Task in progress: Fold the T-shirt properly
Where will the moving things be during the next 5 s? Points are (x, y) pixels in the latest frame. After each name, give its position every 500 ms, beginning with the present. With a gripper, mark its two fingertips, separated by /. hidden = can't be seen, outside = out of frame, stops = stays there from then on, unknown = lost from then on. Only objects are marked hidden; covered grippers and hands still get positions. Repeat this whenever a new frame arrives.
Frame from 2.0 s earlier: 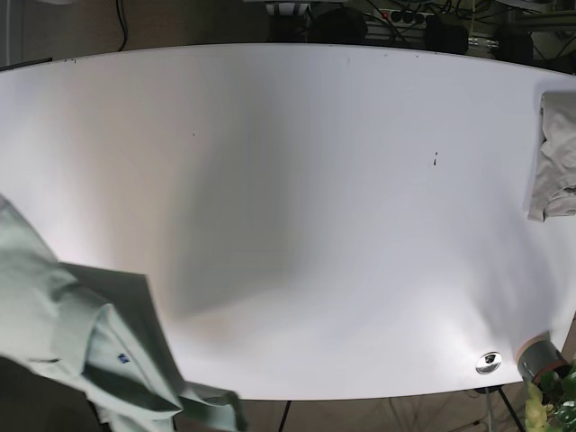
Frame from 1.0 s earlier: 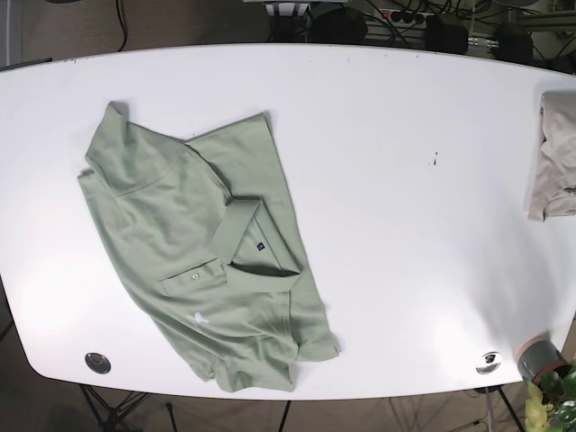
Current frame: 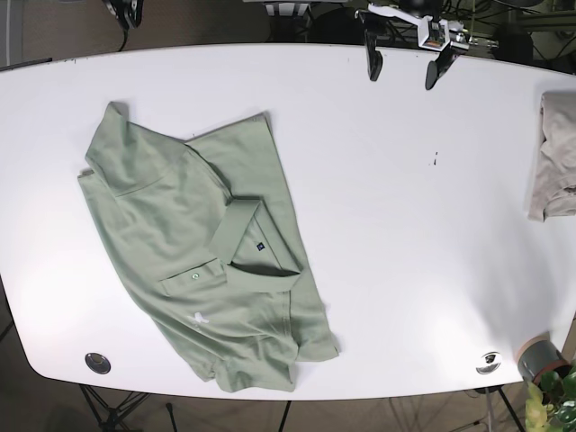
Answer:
green polo shirt: (209, 247) (209, 247) (209, 247) (209, 247) (209, 247) (209, 247) (209, 247) (210, 249) (216, 251) (222, 253) (229, 255)
robot's left gripper: (430, 81)/(380, 74) (402, 126)/(351, 116) (372, 153)/(323, 137) (364, 154)/(317, 135) (362, 149)/(316, 130) (361, 145)/(315, 127) (361, 145)/(315, 127) (360, 145)/(314, 127) (330, 155)/(284, 134) (288, 142)/(253, 111) (270, 150)/(240, 117)
robot's right gripper: (135, 32)/(129, 33) (150, 118)/(143, 119) (192, 181)/(163, 189) (239, 202)/(206, 220) (230, 197)/(205, 209) (237, 198)/(212, 208) (225, 202)/(222, 203) (224, 220)/(222, 221) (170, 288)/(168, 289) (159, 301)/(156, 302) (159, 300)/(157, 301)

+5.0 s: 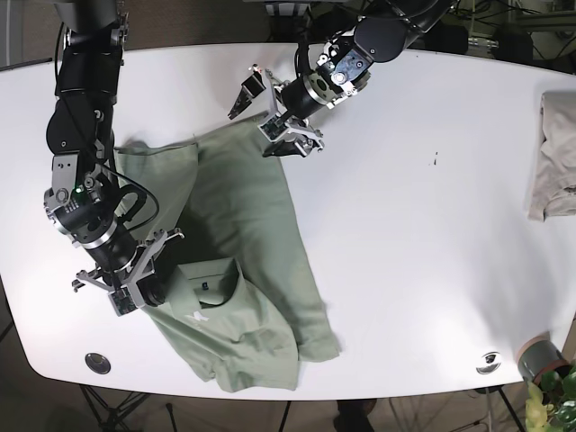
green polo shirt: (229, 255) (232, 258) (252, 262) (283, 266) (314, 270) (328, 270) (339, 264) (345, 260) (345, 258) (346, 257) (332, 293)
robot's left gripper: (270, 150)/(240, 117) (272, 154)/(270, 153) (340, 215)/(338, 214) (452, 315)/(450, 314) (488, 328)/(486, 327) (512, 248)/(510, 248) (517, 216)/(515, 215) (508, 201)/(506, 200) (503, 195)/(501, 195) (513, 224)/(511, 223) (515, 338)/(513, 337)
robot's right gripper: (159, 300)/(157, 301) (136, 319)/(134, 319) (115, 365)/(113, 365) (90, 430)/(87, 430) (114, 400)/(103, 400) (193, 302)/(160, 304) (204, 269)/(173, 269) (245, 235)/(213, 242) (228, 234)/(226, 235) (203, 243)/(201, 243) (156, 338)/(154, 338)

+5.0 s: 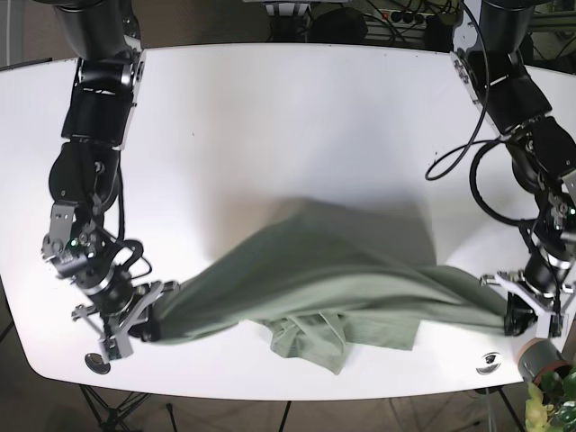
green polo shirt: (332, 293) (320, 376) (335, 391) (313, 320) (294, 255) (301, 221) (308, 201) (308, 193) (308, 193) (306, 196) (305, 200)
robot's left gripper: (515, 338)/(513, 337) outside outside (529, 361)/(527, 361) (497, 221)/(495, 220) (502, 152)/(500, 151) (515, 137)/(513, 137) (516, 137)/(515, 137) (511, 139)/(509, 139) (509, 140)/(507, 139) (531, 153)/(529, 152)
robot's right gripper: (156, 338)/(154, 338) outside outside (108, 342)/(106, 342) (127, 224)/(125, 224) (148, 145)/(146, 145) (170, 117)/(168, 117) (181, 108)/(152, 116) (151, 128)/(129, 126) (162, 141)/(149, 140) (155, 129)/(153, 129)

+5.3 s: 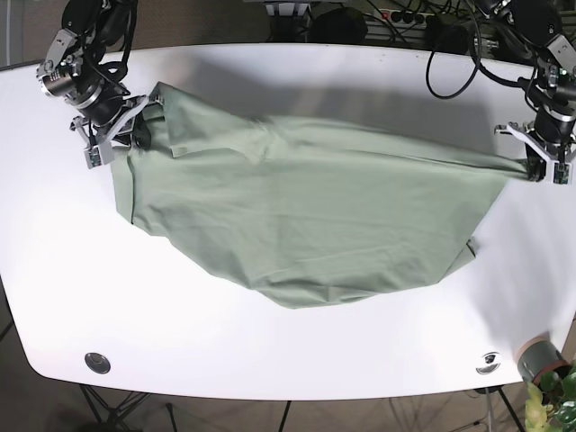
green polo shirt: (304, 202) (318, 229) (326, 269) (334, 325) (349, 388) (324, 341) (299, 268) (301, 241) stops
robot's left gripper: (537, 180)/(535, 180) (513, 263)/(511, 263) (512, 320)/(510, 320) (523, 415)/(521, 414) outside (551, 368)/(549, 367) (519, 232)/(517, 232) (511, 181)/(509, 181) (516, 174)/(515, 173) (516, 175)/(514, 175) (513, 167)/(511, 167)
robot's right gripper: (144, 145)/(143, 145) (130, 216)/(128, 217) (139, 307)/(137, 307) (137, 412)/(135, 413) outside (94, 343)/(92, 344) (111, 217)/(109, 217) (151, 167)/(143, 169) (204, 125)/(171, 138) (232, 102)/(211, 112) (237, 111)/(219, 119)

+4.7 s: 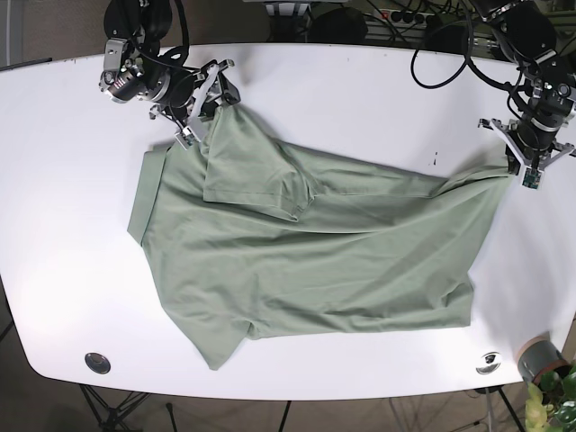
green polo shirt: (303, 239) (303, 239) (303, 239) (310, 222) (316, 212) (316, 212) (316, 212) (316, 215) (316, 221) (317, 227) (315, 232)
robot's left gripper: (515, 175)/(514, 174) (513, 167)/(511, 167) (513, 167)/(511, 167) (531, 162)/(530, 162) (532, 154)/(530, 154) (530, 154)/(529, 154) (529, 154)/(528, 153) (528, 150)/(526, 150) (525, 175)/(523, 174) (520, 188)/(518, 188) (509, 217)/(508, 217)
robot's right gripper: (234, 102)/(217, 111) (238, 110)/(221, 119) (225, 116)/(223, 117) (204, 94)/(202, 95) (202, 85)/(176, 95) (208, 145)/(183, 156) (227, 152)/(204, 162) (227, 157)/(223, 158) (209, 180)/(207, 180) (190, 223)/(188, 224) (200, 240)/(199, 241)

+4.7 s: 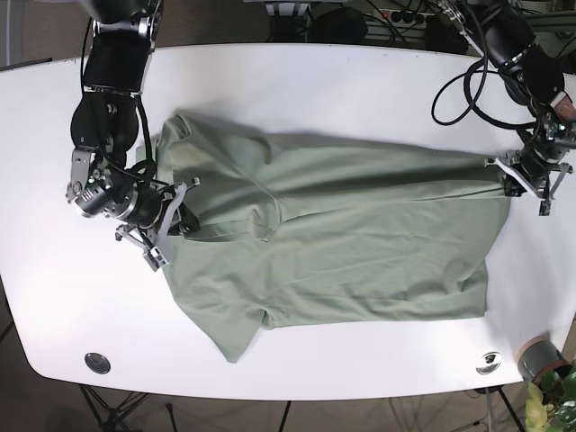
green polo shirt: (317, 229) (315, 233) (312, 237) (312, 237) (312, 237) (312, 237) (317, 224) (328, 188) (330, 169) stops
robot's left gripper: (513, 198)/(512, 198) (504, 224)/(502, 224) (501, 237)/(494, 236) (517, 224)/(493, 223) (519, 193)/(502, 193) (519, 197)/(502, 197) (500, 187)/(499, 187) (524, 145)/(523, 145) (532, 119)/(527, 118) (543, 110)/(523, 106) (548, 160)/(527, 156)
robot's right gripper: (193, 229)/(191, 229) (201, 249)/(200, 249) (199, 257)/(184, 263) (185, 198)/(152, 214) (183, 136)/(150, 150) (183, 136)/(166, 142) (175, 136)/(173, 137) (174, 100)/(171, 101) (165, 74)/(162, 75) (181, 78)/(155, 88) (181, 121)/(155, 131)

